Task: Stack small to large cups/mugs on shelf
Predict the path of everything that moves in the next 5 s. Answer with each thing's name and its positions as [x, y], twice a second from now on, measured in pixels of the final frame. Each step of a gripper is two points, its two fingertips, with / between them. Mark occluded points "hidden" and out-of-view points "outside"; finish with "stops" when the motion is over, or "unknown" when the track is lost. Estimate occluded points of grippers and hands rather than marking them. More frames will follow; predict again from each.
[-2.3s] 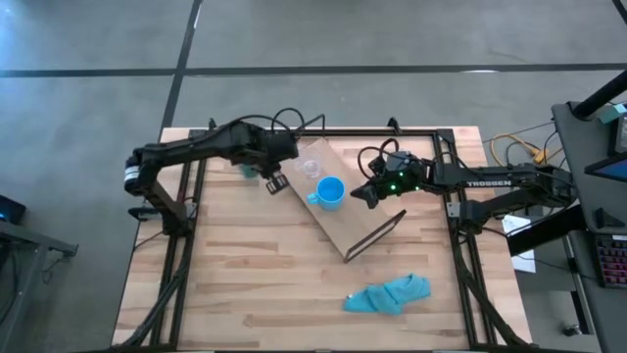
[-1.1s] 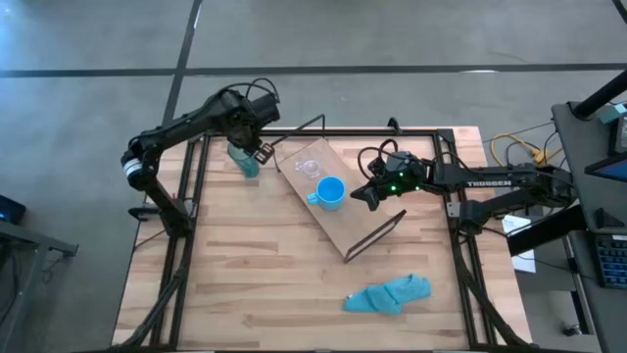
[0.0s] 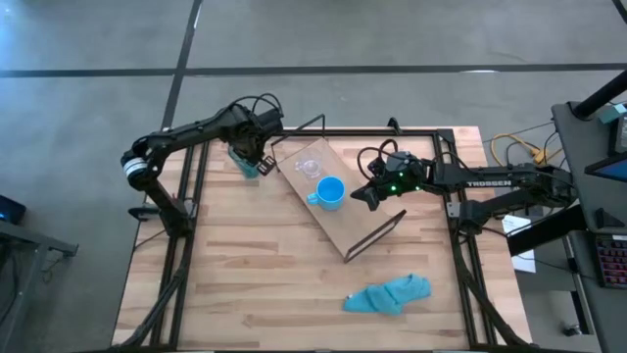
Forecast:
teal glass tumbler: [243, 160] [249, 171] [267, 194] [297, 208] [328, 220] [347, 222] [350, 218] [356, 211] [358, 215] [358, 221] [358, 224]
robot's left gripper: [253, 157]/[255, 159] [258, 166]/[258, 166] [273, 189]/[273, 189] [300, 212]/[300, 212] [318, 219]/[318, 219] [340, 223]/[340, 223] [344, 220]/[344, 220] [347, 216]/[347, 216] [352, 218]/[352, 218] [355, 222]/[355, 222] [354, 223]/[354, 223]
robot's right gripper: [351, 196]/[352, 195] [351, 196]/[352, 195] [351, 196]/[352, 195] [351, 196]/[351, 195] [352, 193]/[353, 192] [362, 191]/[363, 190] [371, 202]/[372, 202] [374, 208]/[375, 208] [375, 212]/[376, 212] [369, 213]/[369, 213] [363, 214]/[364, 213]

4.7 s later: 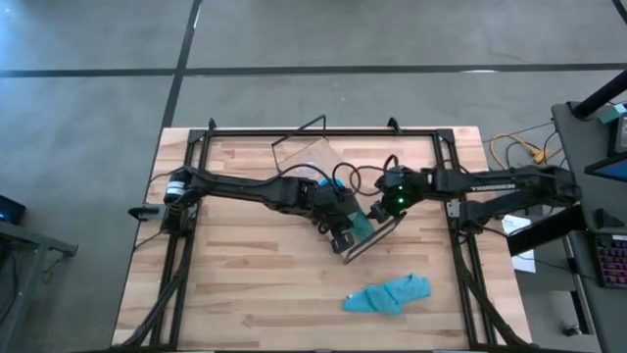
robot's left gripper: [355, 223]/[355, 223] [354, 223]/[354, 223] [351, 223]/[351, 223] [352, 223]/[352, 223] [356, 222]/[357, 225] [360, 220]/[361, 222] [365, 224]/[366, 227] stops
robot's right gripper: [367, 217]/[368, 216] [363, 212]/[364, 211] [367, 217]/[368, 216] [365, 216]/[366, 216] [365, 216]/[365, 216] [365, 216]/[365, 215] [364, 214]/[365, 213] [363, 208]/[363, 208] [359, 203]/[359, 202] stops

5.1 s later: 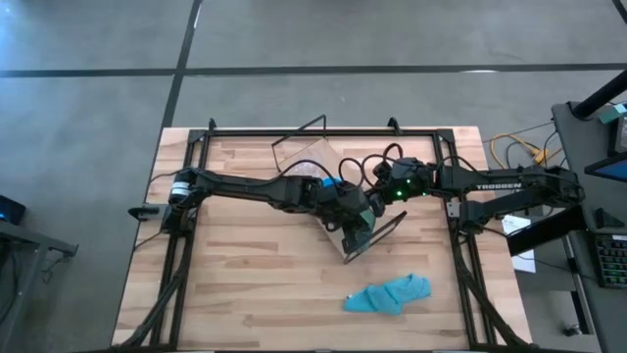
robot's left gripper: [370, 225]/[371, 228] [367, 221]/[368, 223] [367, 223]/[367, 223] [362, 225]/[362, 225] [363, 222]/[363, 222] [368, 213]/[368, 213] [373, 209]/[373, 209] [371, 205]/[371, 205] [355, 201]/[355, 201] [328, 192]/[328, 192] [307, 192]/[307, 192]
robot's right gripper: [356, 199]/[356, 198] [358, 193]/[359, 193] [360, 191]/[361, 190] [360, 191]/[361, 190] [360, 190]/[361, 189] [360, 190]/[361, 189] [360, 190]/[361, 189] [371, 187]/[372, 186] [389, 187]/[389, 186] [395, 184]/[395, 183] [402, 193]/[402, 192]

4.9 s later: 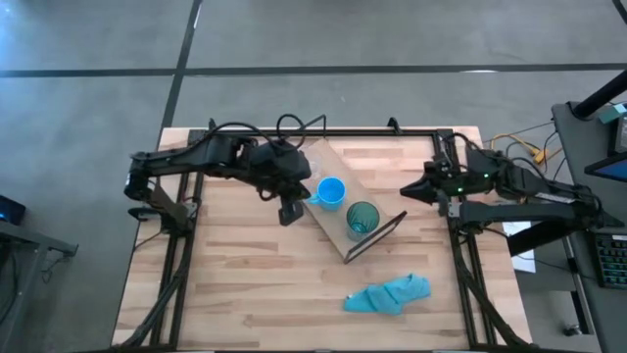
robot's left gripper: [311, 193]/[311, 193] [296, 173]/[296, 174] [287, 178]/[287, 178] [278, 193]/[278, 193] [269, 199]/[269, 199] [262, 203]/[262, 204] [258, 210]/[258, 210] [253, 212]/[253, 213] [249, 220]/[249, 220] stops
robot's right gripper: [398, 193]/[398, 192] [425, 183]/[425, 181] [425, 183]/[425, 181] [413, 191]/[412, 189] [408, 193]/[408, 192] stops

